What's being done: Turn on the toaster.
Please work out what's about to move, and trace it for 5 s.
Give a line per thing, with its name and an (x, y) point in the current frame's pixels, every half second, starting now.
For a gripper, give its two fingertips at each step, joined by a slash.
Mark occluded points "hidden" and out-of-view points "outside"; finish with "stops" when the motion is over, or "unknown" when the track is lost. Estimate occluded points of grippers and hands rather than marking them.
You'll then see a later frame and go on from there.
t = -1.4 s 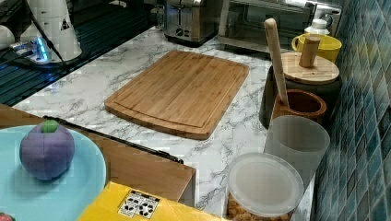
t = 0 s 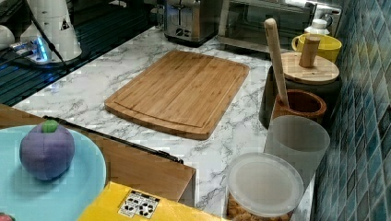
black toaster lever: (180, 7) (180, 7) (180, 7) (180, 7) (180, 7) (180, 7) (180, 7) (179, 10) (179, 16) (179, 22) (179, 23)
robot gripper: outside outside outside outside outside outside (175, 3)/(179, 4) (175, 7)/(179, 8) (174, 14)/(179, 15) (174, 20)/(178, 20) (173, 19)/(178, 20)

